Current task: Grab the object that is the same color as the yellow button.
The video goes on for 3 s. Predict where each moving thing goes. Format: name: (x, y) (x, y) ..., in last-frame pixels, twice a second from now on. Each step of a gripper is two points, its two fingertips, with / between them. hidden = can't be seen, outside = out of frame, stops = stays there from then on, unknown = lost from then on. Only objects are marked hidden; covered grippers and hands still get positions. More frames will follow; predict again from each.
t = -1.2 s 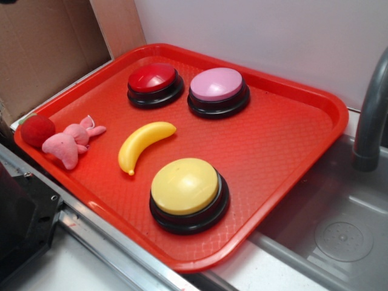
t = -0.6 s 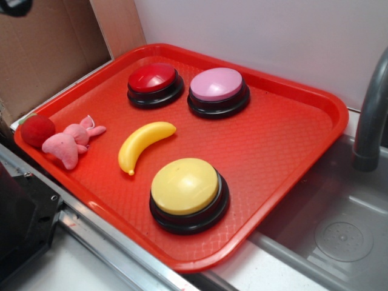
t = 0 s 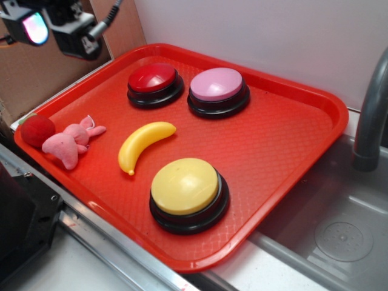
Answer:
yellow toy banana: (141, 140) (141, 140) (141, 140) (141, 140) (143, 141) (129, 111) (116, 81)
robot's right gripper: (47, 47)/(88, 57) (78, 83)/(120, 92) (102, 117)/(142, 124) (129, 144)/(165, 158) (136, 148)/(164, 158) (134, 148)/(157, 155) (115, 105)/(138, 113)

